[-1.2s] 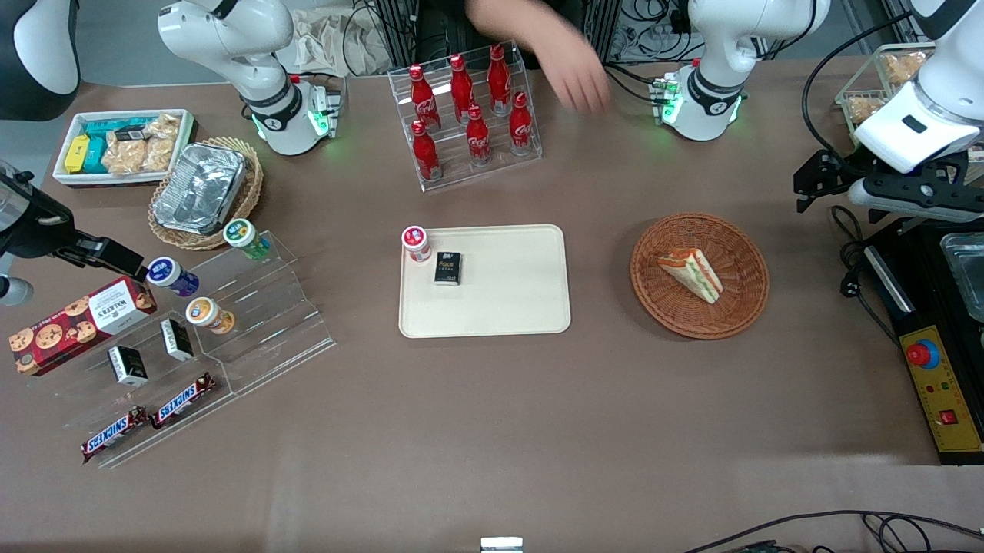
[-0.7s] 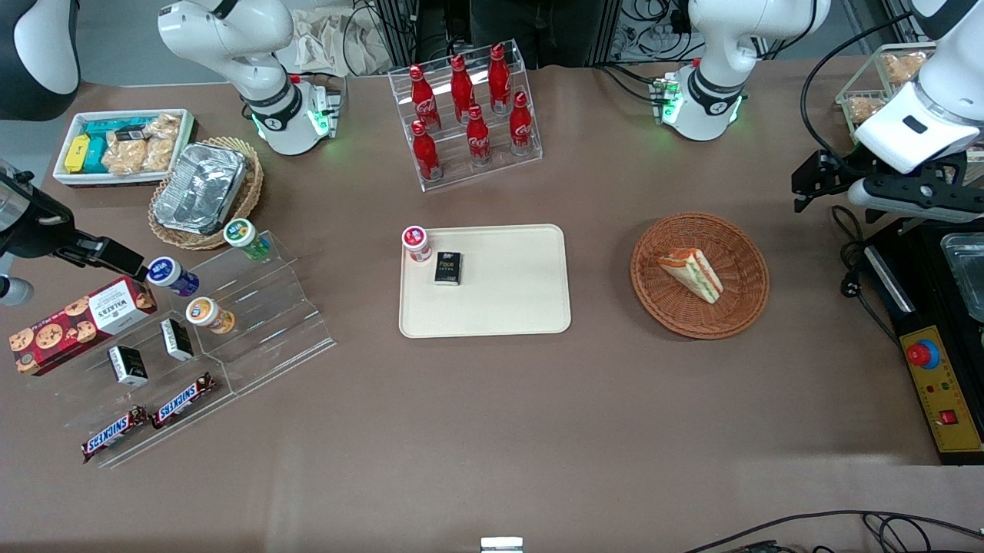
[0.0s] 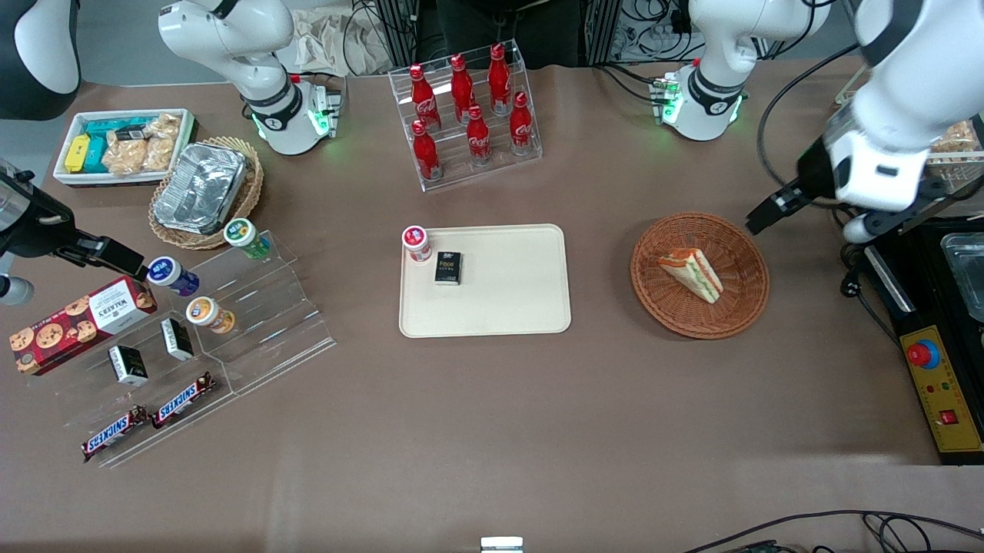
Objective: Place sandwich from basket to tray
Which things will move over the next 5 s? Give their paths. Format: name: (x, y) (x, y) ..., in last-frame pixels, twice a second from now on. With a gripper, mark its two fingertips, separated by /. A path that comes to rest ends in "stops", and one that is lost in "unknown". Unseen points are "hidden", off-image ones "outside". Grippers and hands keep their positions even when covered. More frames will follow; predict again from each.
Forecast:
triangular sandwich: (693, 273) (693, 273) (693, 273) (694, 274) (695, 279) (701, 278) (680, 264) (602, 259) (557, 268) (549, 275) (546, 278)
gripper: (756, 229)/(800, 203) (723, 259)/(751, 222) (700, 267)/(720, 231) (688, 271)/(708, 239) (684, 275)/(699, 254) (697, 276)/(704, 269) (681, 254)/(690, 249) (580, 235)/(591, 233) (539, 250)/(549, 249) (543, 262)/(552, 262) (536, 268)/(555, 267)

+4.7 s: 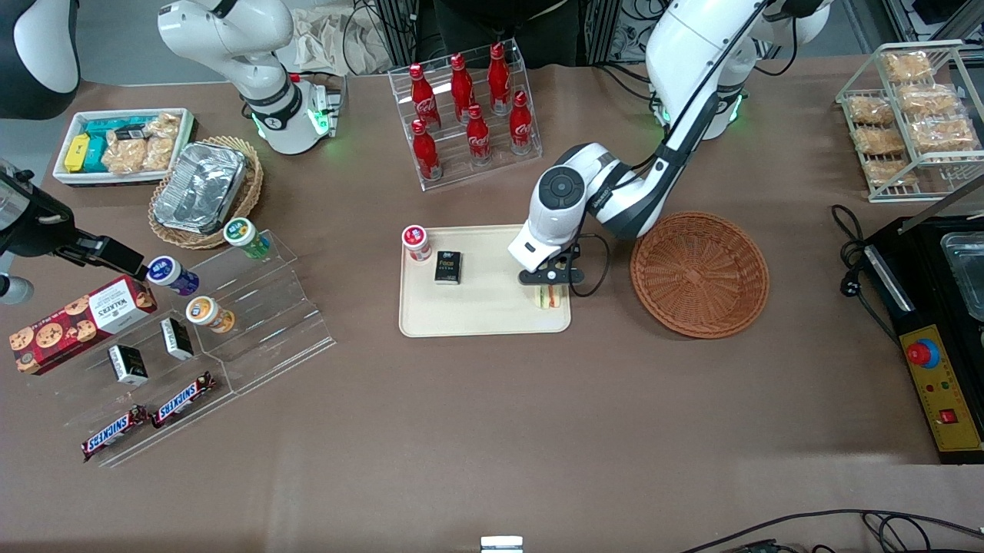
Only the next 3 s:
gripper: (540, 266)/(549, 266) (530, 271)/(562, 270) (573, 292)/(621, 284) (652, 279)/(705, 267) (767, 239)/(828, 238) (795, 190)/(861, 194) (788, 204)/(852, 209)

